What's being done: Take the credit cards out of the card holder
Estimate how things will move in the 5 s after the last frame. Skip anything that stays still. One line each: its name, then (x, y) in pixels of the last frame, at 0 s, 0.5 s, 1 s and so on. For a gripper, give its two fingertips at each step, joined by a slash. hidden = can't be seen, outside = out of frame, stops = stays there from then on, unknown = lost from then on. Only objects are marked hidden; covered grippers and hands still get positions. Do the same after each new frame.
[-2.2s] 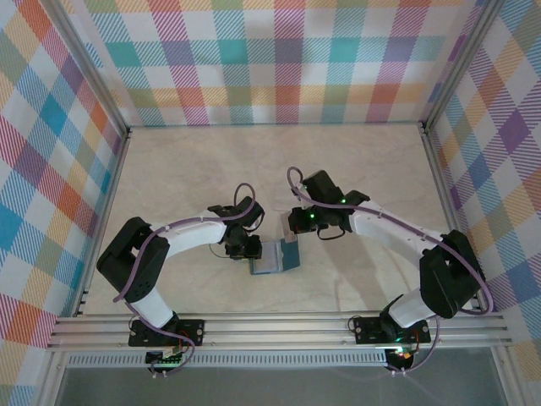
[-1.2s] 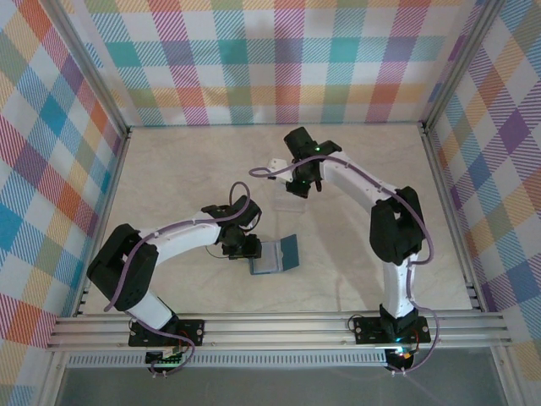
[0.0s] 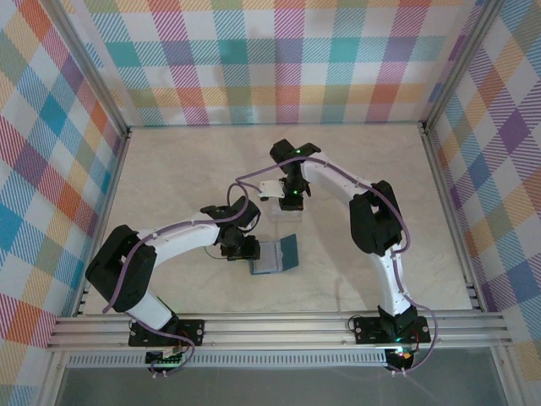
pale pink credit card: (287, 212) (285, 216) (285, 214) (285, 215) (285, 220) (285, 221) (284, 217) (283, 211) hidden (285, 201) (286, 197)
robot's left gripper: (243, 257)/(254, 257) (243, 258)/(254, 257) (243, 258)/(253, 258) (243, 258)/(253, 258) (243, 258)/(253, 258) (242, 259)/(253, 259) (242, 259)/(253, 259) (241, 259)/(252, 259) (243, 256)/(250, 255) (241, 261)/(243, 261) (243, 259)/(246, 259)
robot's right gripper: (285, 209)/(285, 208) (285, 211)/(285, 202) (282, 203)/(282, 192) (283, 204)/(284, 193) (284, 212)/(285, 198) (284, 227)/(285, 207) (282, 219)/(284, 199) (279, 213)/(280, 193) (274, 213)/(283, 194) (271, 224)/(284, 222) (260, 251)/(266, 252)

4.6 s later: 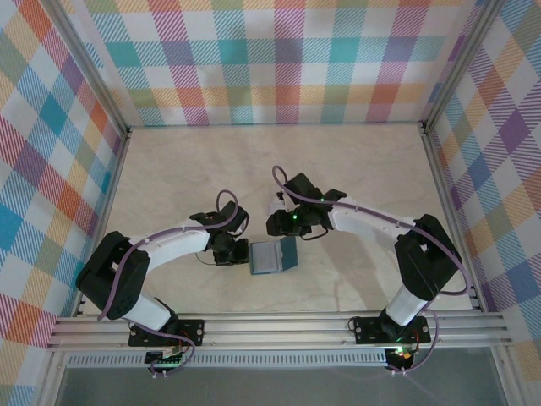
robot's right gripper: (269, 231)/(281, 231) (257, 254)/(263, 255) (258, 255)/(266, 256) (260, 253)/(278, 252) (267, 256)/(282, 254) (260, 259)/(268, 259) (255, 258)/(263, 259) (266, 253)/(278, 254) (264, 249)/(274, 250) (253, 252)/(261, 254) (253, 252)/(264, 253)

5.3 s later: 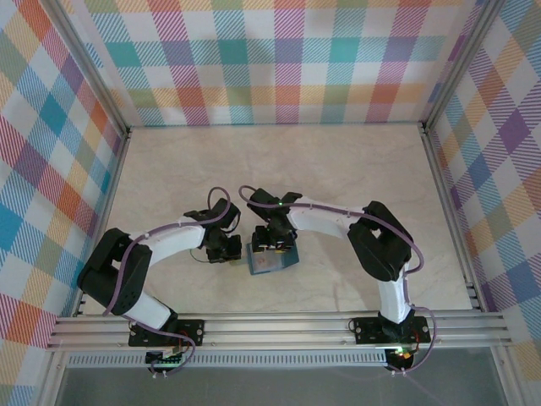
robot's left gripper: (235, 258)/(237, 258) (234, 258)/(236, 258) (235, 257)/(237, 256) (252, 253)/(254, 253) (253, 256)/(255, 256) (253, 256)/(255, 256) (252, 256)/(254, 256) (251, 256)/(253, 256) (257, 253)/(259, 253) stops
robot's right gripper: (259, 251)/(275, 250) (272, 250)/(290, 247) (287, 256)/(304, 254) (285, 260)/(299, 259) (284, 256)/(299, 255) (268, 250)/(275, 251) (266, 255)/(272, 256) stops

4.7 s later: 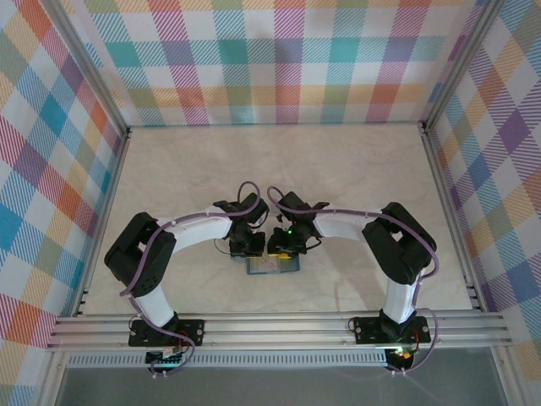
pink patterned credit card: (265, 256) (265, 256) (267, 255) (275, 254) (281, 240) (283, 218) (284, 208) (284, 208) (285, 208) stops
robot's left gripper: (255, 256)/(257, 256) (255, 256)/(257, 256) (255, 256)/(257, 256) (255, 255)/(257, 255) (251, 245)/(254, 244) (243, 245)/(246, 245) (240, 245)/(246, 244) stops
robot's right gripper: (270, 254)/(278, 256) (270, 254)/(276, 256) (270, 252)/(272, 253) (283, 250)/(284, 250) (286, 243)/(287, 243) (287, 209)/(288, 209) (293, 192)/(293, 191) (287, 194)/(287, 193) (286, 196)/(287, 196) (291, 200)/(292, 199) (291, 200)/(292, 193)

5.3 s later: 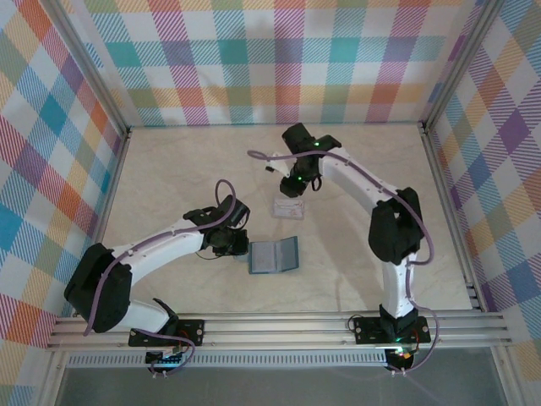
robot's left gripper: (239, 248)/(243, 248) (242, 254)/(244, 254) (240, 256)/(242, 256) stops
robot's right gripper: (287, 192)/(290, 186) (277, 218)/(280, 218) (264, 241)/(266, 241) (259, 254)/(262, 255) (263, 255)/(270, 256) (262, 256)/(273, 257) (264, 257)/(276, 257) (265, 258)/(279, 257) (268, 258)/(279, 258) (272, 258)/(275, 258) (281, 253)/(282, 253)

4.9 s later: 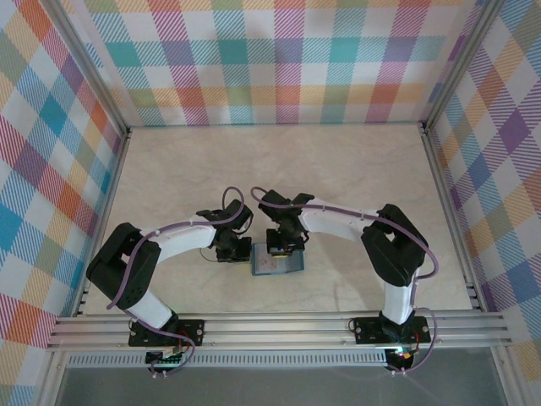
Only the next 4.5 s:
robot's left gripper: (243, 259)/(244, 258) (241, 259)/(243, 259) (246, 249)/(248, 249) (252, 252)/(253, 252) (252, 253)/(254, 253) (252, 253)/(254, 253) (251, 255)/(253, 255) (252, 255)/(254, 255) stops
robot's right gripper: (278, 254)/(278, 254) (296, 250)/(305, 249) (300, 248)/(311, 247) (284, 247)/(297, 248) (281, 256)/(294, 258) (277, 257)/(289, 260) (271, 261)/(283, 263) (273, 257)/(284, 260) (273, 250)/(278, 251) (272, 251)/(277, 252)

